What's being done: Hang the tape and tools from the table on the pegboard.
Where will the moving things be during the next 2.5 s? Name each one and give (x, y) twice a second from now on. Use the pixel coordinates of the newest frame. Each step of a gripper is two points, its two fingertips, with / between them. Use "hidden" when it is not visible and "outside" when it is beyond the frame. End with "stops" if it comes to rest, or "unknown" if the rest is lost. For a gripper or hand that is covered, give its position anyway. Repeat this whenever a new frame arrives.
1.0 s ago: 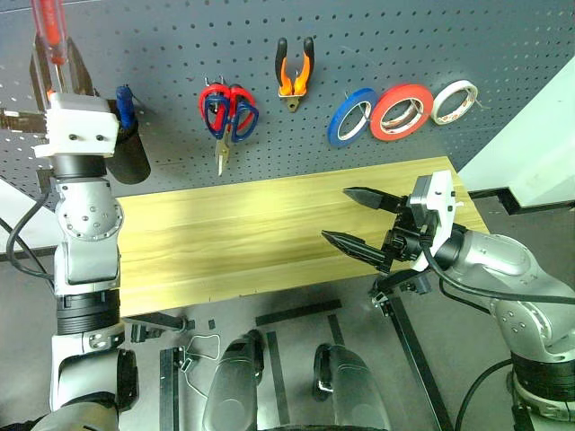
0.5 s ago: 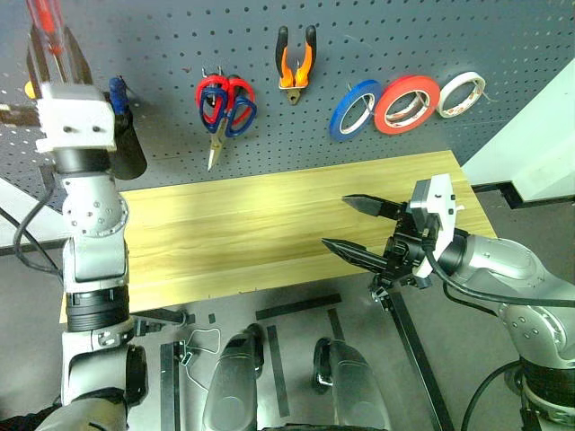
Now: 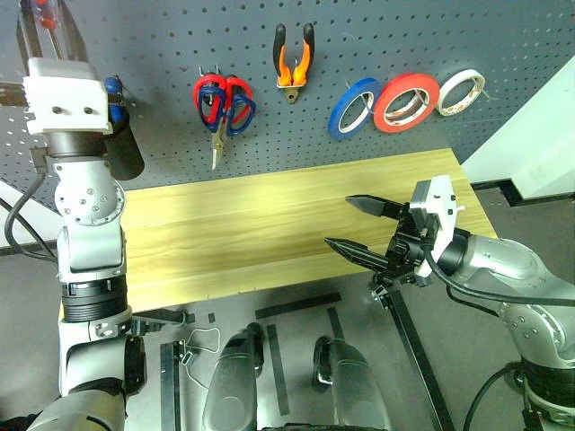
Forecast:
red-handled screwdriver: (50, 25) hidden hidden (75, 137) (117, 164) (130, 181)
left gripper: (23, 1)/(59, 0) (14, 18)/(63, 6) (4, 36)/(66, 12) (44, 11)/(157, 4) (192, 117)/(258, 139) (218, 235)/(256, 253)
right gripper: (324, 239)/(345, 198) (331, 241)/(352, 200) (339, 243)/(358, 201) (324, 227)/(346, 186) (335, 230)/(369, 207) (358, 272)/(393, 260)

